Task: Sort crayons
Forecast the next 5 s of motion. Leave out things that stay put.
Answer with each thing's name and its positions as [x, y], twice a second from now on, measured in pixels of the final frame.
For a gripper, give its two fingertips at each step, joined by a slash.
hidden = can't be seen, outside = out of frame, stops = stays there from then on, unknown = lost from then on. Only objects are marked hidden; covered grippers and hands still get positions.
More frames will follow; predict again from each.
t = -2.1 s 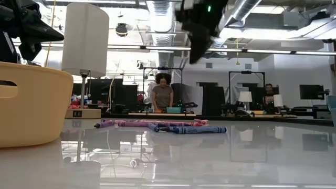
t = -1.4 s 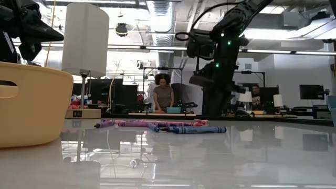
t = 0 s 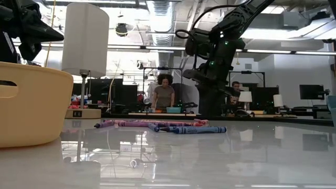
pink crayon: [202, 122] [202, 122] [202, 122] [202, 122] [206, 122] [213, 122] [216, 123] [219, 123] [221, 123] [223, 123] [212, 115]
robot's right gripper: [200, 113]/[204, 114] [203, 114]/[210, 116] [198, 113]/[212, 116] [200, 113]/[213, 115] [201, 117]/[215, 120] [201, 129]/[215, 131] [205, 127]/[218, 128] [222, 126]/[234, 125] [223, 125]/[228, 125] [225, 125]/[225, 125] [220, 122]/[220, 122]

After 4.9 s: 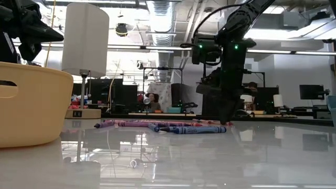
pink crayon: [224, 123] [166, 79] [49, 49] hidden hidden hidden hidden hidden hidden hidden hidden
pink crayon: [204, 121] [197, 121] stops
robot's right gripper: [225, 125]/[225, 125] [164, 81]/[164, 81] [66, 31]/[66, 31] outside outside outside outside outside outside [183, 74]/[185, 72] [198, 102]/[202, 100]

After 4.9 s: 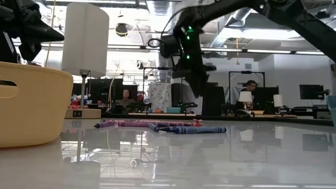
pink crayon: [197, 121] [197, 121] [197, 121] [205, 121] [214, 122] [221, 122] [226, 122] stops
blue crayon: hidden hidden hidden hidden [189, 115] [171, 97] [177, 57] hidden hidden hidden hidden
robot's right gripper: [199, 96]/[202, 95] [192, 110]/[199, 108] [188, 114]/[198, 112] [194, 125]/[203, 123] [194, 126]/[195, 126] [176, 106]/[176, 106] [157, 57]/[157, 58] outside outside outside outside

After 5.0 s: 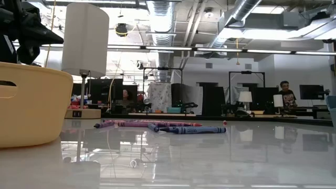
blue crayon: [153, 127] [153, 127] [153, 127] [153, 127] [153, 127] [153, 127] [155, 127] [161, 127] [193, 98] [228, 65] [310, 55]
blue crayon: [198, 130] [198, 130] [198, 130] [198, 130] [198, 130] [198, 130] [198, 130] [198, 130] [214, 133] [232, 136] [260, 140]
blue crayon: [186, 129] [186, 129] [186, 129] [186, 129] [186, 129] [186, 129] [195, 128] [216, 128] stops
blue crayon: hidden hidden hidden hidden hidden hidden hidden [194, 129] [208, 131] [225, 134] [244, 137]
robot's right gripper: outside outside outside [273, 13]/[275, 20] [173, 59]/[177, 62] [153, 110]/[159, 111] [150, 126]/[156, 127] [155, 135]/[158, 135] [157, 121]/[158, 121] [213, 68]/[213, 68] [333, 62]/[333, 62]

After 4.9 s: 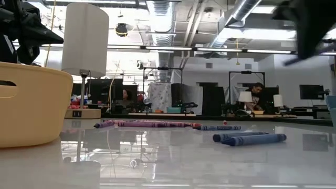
blue crayon: [255, 140] [279, 143] [287, 145] [280, 144] [272, 143] [275, 143] [275, 143] [275, 143] [276, 144] [281, 144] [281, 101]
blue crayon: [240, 136] [256, 139] [250, 138] [255, 139] stops
robot's right gripper: [307, 58]/[307, 58] outside outside outside outside/[321, 33] [296, 71]/[278, 76] [318, 122]/[277, 118] [320, 153]/[277, 142] [307, 163]/[280, 154] [299, 168]/[293, 165] [284, 129]/[283, 129]

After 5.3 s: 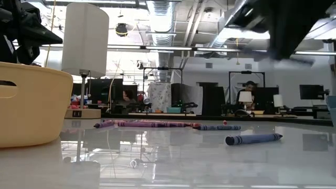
robot's right gripper: [286, 60]/[286, 60] outside outside outside outside outside outside outside [271, 76]/[261, 78] [273, 109]/[254, 108] [283, 141]/[250, 134]

